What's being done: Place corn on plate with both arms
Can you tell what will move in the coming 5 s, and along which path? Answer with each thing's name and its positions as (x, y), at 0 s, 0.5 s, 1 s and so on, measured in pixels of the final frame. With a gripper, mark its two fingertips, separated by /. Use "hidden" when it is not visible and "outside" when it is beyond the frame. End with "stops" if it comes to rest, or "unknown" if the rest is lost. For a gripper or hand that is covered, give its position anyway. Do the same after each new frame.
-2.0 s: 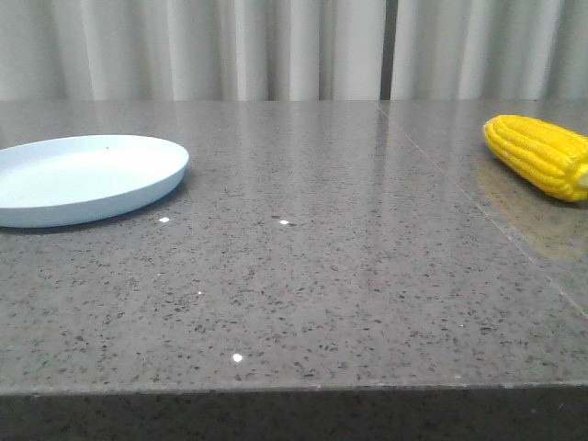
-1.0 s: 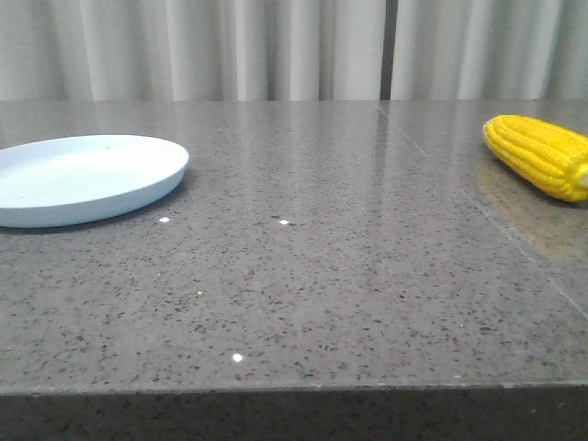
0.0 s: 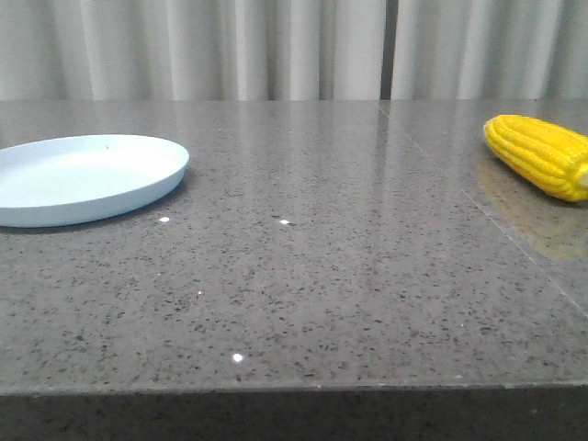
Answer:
light blue plate: (73, 179) (73, 179) (73, 179) (73, 179) (73, 179) (104, 159) (222, 123) (256, 182) stops
robot's left gripper: outside outside outside outside outside/(9, 176) outside (118, 89)/(120, 89) (142, 153)/(168, 144) outside outside outside

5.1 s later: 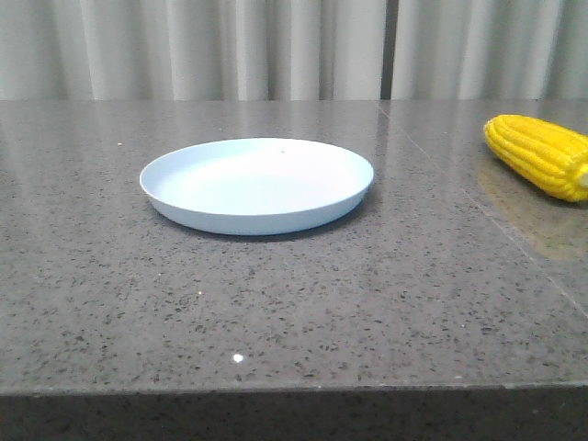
yellow corn cob: (542, 157) (542, 157) (541, 157) (516, 128) (394, 87) (292, 163) (288, 164) stops
robot's right gripper: outside outside (513, 147)/(580, 153) (524, 118)/(572, 124) (357, 70)/(407, 81) (266, 157)/(319, 168) (272, 76)/(345, 102) (496, 31)/(497, 31) outside outside outside

